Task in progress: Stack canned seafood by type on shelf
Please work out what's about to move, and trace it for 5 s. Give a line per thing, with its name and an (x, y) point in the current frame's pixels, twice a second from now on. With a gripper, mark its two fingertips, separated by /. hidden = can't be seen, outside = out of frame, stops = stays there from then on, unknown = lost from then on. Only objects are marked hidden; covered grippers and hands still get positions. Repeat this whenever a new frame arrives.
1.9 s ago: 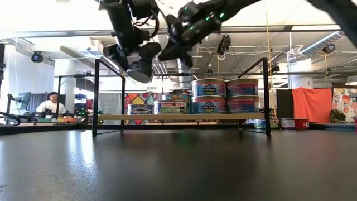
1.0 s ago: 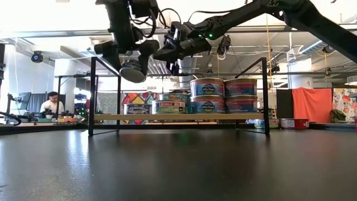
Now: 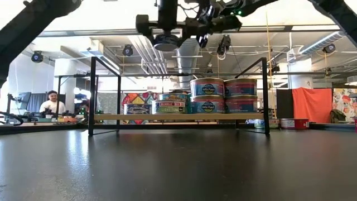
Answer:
dark blue seafood can: (166, 42) (162, 52) (158, 61) (156, 64) (149, 75) (142, 86) (138, 92) (138, 93) (139, 94) stops
left gripper: (153, 45)/(180, 46) (151, 58)/(176, 51) (147, 68)/(173, 59) (145, 71)/(171, 63) (137, 81)/(164, 75) (130, 92)/(156, 87) (125, 98)/(152, 94) (125, 98)/(153, 96) (125, 98)/(154, 98) stops
right gripper: (180, 27)/(181, 30) (187, 11)/(189, 13) (192, 10)/(194, 12) (192, 13)/(193, 15) (187, 27)/(189, 29) (183, 41)/(185, 43) (179, 51)/(181, 53) (174, 56)/(176, 58) (169, 61)/(171, 63) (167, 63)/(169, 65) (167, 63)/(169, 65)

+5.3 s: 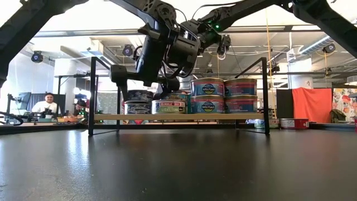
right gripper: (167, 63)/(169, 65) (168, 64)/(170, 66) (168, 65)/(171, 67) (168, 65)/(171, 67) (168, 65)/(171, 67) (170, 61)/(172, 64) (173, 54)/(175, 56) (175, 47)/(177, 49) (178, 40)/(180, 42) stops

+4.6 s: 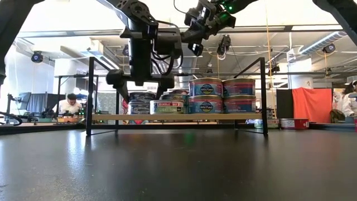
left gripper: (128, 103)/(157, 100) (127, 102)/(155, 100) (126, 101)/(154, 100) (126, 102)/(154, 100) (122, 106)/(152, 100) (124, 99)/(154, 94) (131, 84)/(161, 83) (137, 83)/(161, 83) (138, 99)/(150, 99) (142, 101)/(147, 101) (152, 85)/(157, 85)
right gripper: (178, 40)/(180, 42) (179, 43)/(181, 45) (179, 44)/(181, 46) (179, 44)/(180, 46) (179, 45)/(180, 47) (184, 38)/(185, 41) (192, 26)/(193, 28) (198, 18)/(199, 20) (200, 18)/(201, 20) outside outside

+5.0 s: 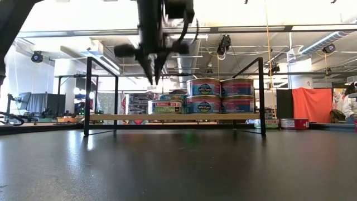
green Bumble Bee tuna can: (267, 124) (267, 124) (267, 124) (267, 124) (267, 124) (267, 124) (267, 124) (269, 124) (287, 125) (323, 126) (331, 127)
red seafood can: (295, 124) (295, 124) (295, 124) (295, 124) (295, 124) (295, 124) (295, 124) (296, 124) (303, 124) (308, 124) (308, 124)
teal yellowfin tuna can: (172, 99) (172, 99) (169, 99) (165, 99) stops
left gripper: (152, 85)/(157, 85) (165, 87)/(169, 86) (168, 91)/(171, 91) (166, 90)/(170, 89) (177, 56)/(181, 56) (154, 40)/(158, 39) (134, 26)/(138, 26) (131, 23)/(135, 22) (126, 15)/(131, 13) outside outside
right gripper: outside (218, 13)/(220, 15) (220, 19)/(222, 21) (226, 33)/(228, 35) (245, 65)/(249, 66) (251, 87)/(254, 88) (257, 107)/(260, 108) (265, 119)/(268, 119) (285, 121)/(288, 121) (317, 121)/(320, 121) (320, 123)/(324, 123)

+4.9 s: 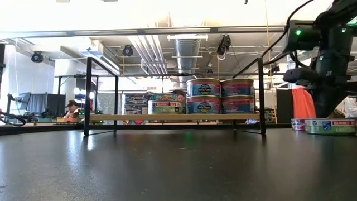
green Bumble Bee tuna can: (330, 127) (334, 129) (338, 132) (333, 133) (328, 135) (306, 136) (278, 136) (278, 136) (278, 136) (278, 136) (275, 136)
left gripper: outside outside outside outside outside outside (166, 90)/(220, 34) (178, 110)/(222, 88) (175, 127)/(216, 118) (188, 141)/(232, 136) (191, 141)/(229, 139)
right gripper: (320, 122)/(324, 122) (323, 125)/(328, 125) (327, 127)/(332, 127) outside outside outside outside outside (322, 138)/(308, 132) (279, 139)/(290, 131) (270, 144)/(282, 133)

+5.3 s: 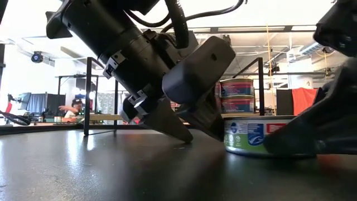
green Bumble Bee tuna can: (271, 136) (244, 128) (160, 55) (154, 64) (157, 71) (159, 73) (161, 73) (162, 80) (162, 83) (164, 89) (164, 89)
left gripper: (191, 141)/(226, 141) (138, 89)/(153, 85) (98, 31)/(101, 15) (84, 3)/(85, 0) (83, 3)/(84, 0) (86, 3)/(85, 0) (100, 18)/(99, 3) (123, 30)/(123, 16) (140, 46)/(144, 34) (154, 64)/(161, 56) (157, 75)/(164, 68)
right gripper: (264, 144)/(276, 133) (243, 137)/(258, 123) (138, 56)/(188, 59) (138, 65)/(173, 68) (142, 72)/(175, 73) (146, 73)/(177, 74) (150, 73)/(178, 73) (153, 82)/(179, 78) (151, 85)/(178, 82) (154, 93)/(181, 88) (154, 93)/(181, 88)

